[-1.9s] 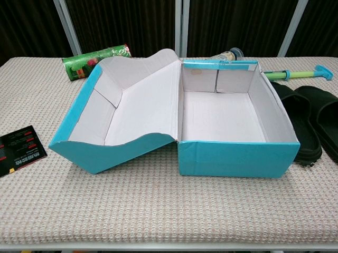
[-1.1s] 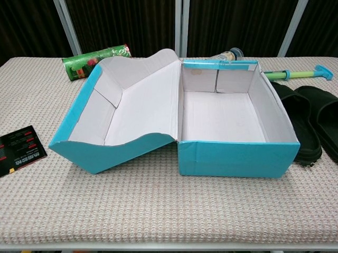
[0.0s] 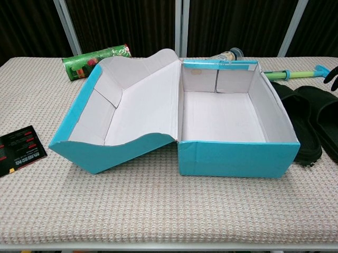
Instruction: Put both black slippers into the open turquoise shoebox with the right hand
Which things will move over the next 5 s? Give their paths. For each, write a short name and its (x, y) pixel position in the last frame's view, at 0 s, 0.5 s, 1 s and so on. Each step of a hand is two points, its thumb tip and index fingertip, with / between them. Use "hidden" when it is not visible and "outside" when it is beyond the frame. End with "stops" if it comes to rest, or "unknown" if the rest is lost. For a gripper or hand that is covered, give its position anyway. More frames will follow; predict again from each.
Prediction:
black slipper: (329, 120) (334, 101) (334, 57) (297, 35) (245, 52) (208, 66) (202, 84) (198, 95) stops
right robot hand: (337, 105)/(324, 82) outside outside (301, 13)/(283, 3) (248, 35)/(235, 21) (216, 51)/(216, 39) (199, 61)/(212, 53) (204, 63)/(220, 43) (219, 74)/(215, 23) (229, 86)/(181, 33) (212, 91)/(166, 46)

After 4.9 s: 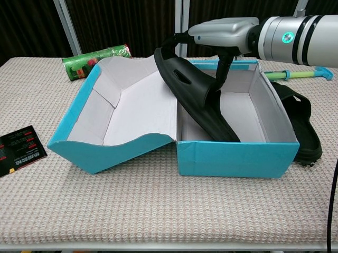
black slipper: (197, 96) (199, 93) (202, 95) (206, 84) (200, 84) (190, 98) (193, 105) (211, 111) (210, 116) (199, 122) (199, 122)
turquoise shoebox: (176, 116) (175, 116) (168, 119) (163, 124) stops
right robot hand: (212, 92)/(162, 46) (209, 86)/(181, 46) (207, 84)/(200, 51) (210, 71)/(208, 38) (205, 69)/(204, 37) (196, 82)/(195, 51) (202, 91)/(190, 50) (211, 86)/(199, 31) (201, 84)/(205, 32) (197, 79)/(203, 22) (215, 91)/(186, 57)

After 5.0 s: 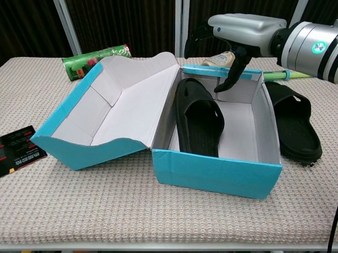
black slipper: (199, 122) (199, 122) (199, 122) (189, 115) (182, 118) stops
black slipper: (290, 121) (290, 121) (290, 121) (290, 121) (290, 121) (290, 121) (290, 121) (290, 121) (292, 117) (298, 100) (268, 78)
turquoise shoebox: (165, 124) (165, 124) (165, 124) (159, 118) (155, 118) stops
right robot hand: (215, 91)/(186, 57) (199, 107)/(176, 83) (195, 109)/(178, 82) (194, 99)/(189, 79) (190, 101)/(185, 94) (233, 85)/(214, 25) (290, 102)/(262, 48) (301, 106)/(271, 67) (296, 99)/(277, 72) (299, 77)/(286, 58) (278, 53)/(263, 34)

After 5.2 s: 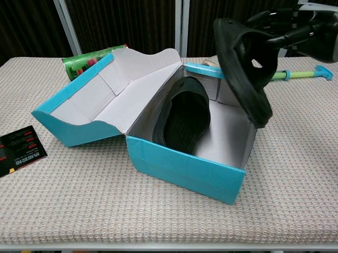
black slipper: (182, 118) (183, 116) (185, 111) (189, 116) (189, 116) (189, 116) (189, 116) (189, 116) (191, 116) (194, 116) (195, 116)
black slipper: (246, 70) (210, 94) (213, 91) (215, 102) (211, 105) (211, 105) (219, 110) (234, 121) (235, 123) (238, 123) (239, 123)
turquoise shoebox: (155, 118) (156, 116) (160, 111) (164, 116) (164, 116) (164, 116) (164, 116) (164, 116) (166, 116) (170, 115) (170, 116)
right robot hand: (261, 44)/(244, 25) (226, 74)/(224, 50) (233, 79)/(229, 50) (236, 88)/(233, 50) (232, 87)/(230, 44) (210, 63)/(197, 42) (214, 79)/(200, 66) (234, 87)/(228, 78) (233, 90)/(224, 80) (247, 84)/(238, 72) (268, 54)/(262, 43)

